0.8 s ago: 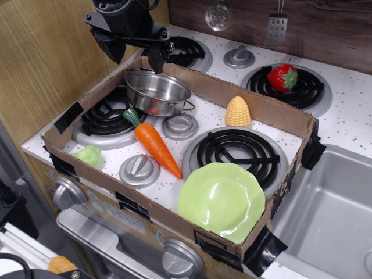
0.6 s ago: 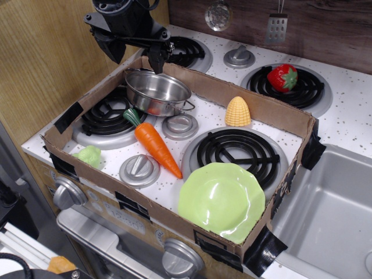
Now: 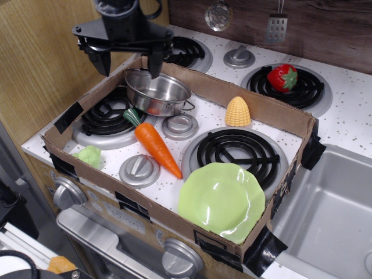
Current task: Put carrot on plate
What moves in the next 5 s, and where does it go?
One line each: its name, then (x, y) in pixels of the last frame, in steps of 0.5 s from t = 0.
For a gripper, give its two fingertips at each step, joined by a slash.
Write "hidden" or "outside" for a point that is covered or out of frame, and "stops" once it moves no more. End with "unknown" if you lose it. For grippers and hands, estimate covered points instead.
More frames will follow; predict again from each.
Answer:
orange toy carrot: (153, 142) (153, 142) (153, 142) (153, 142) (153, 144) (140, 138) (138, 113) (168, 145) (193, 175) (203, 200) (194, 214)
black robot gripper: (106, 76)/(155, 78) (120, 114)/(168, 100) (128, 141)/(174, 124) (128, 146)/(170, 130) (133, 150)/(166, 136) (121, 143)/(152, 132) (114, 119)/(149, 106) (145, 151)/(177, 135) (170, 179)/(201, 162) (182, 199)/(219, 181) (180, 181)/(231, 160)

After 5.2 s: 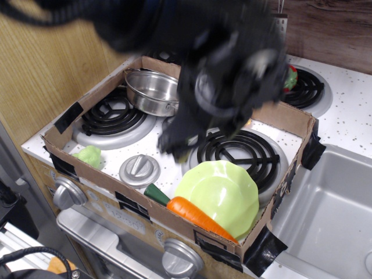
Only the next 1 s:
black robot gripper: (181, 162)/(230, 138) (171, 116)/(226, 109) (166, 93)/(223, 99)

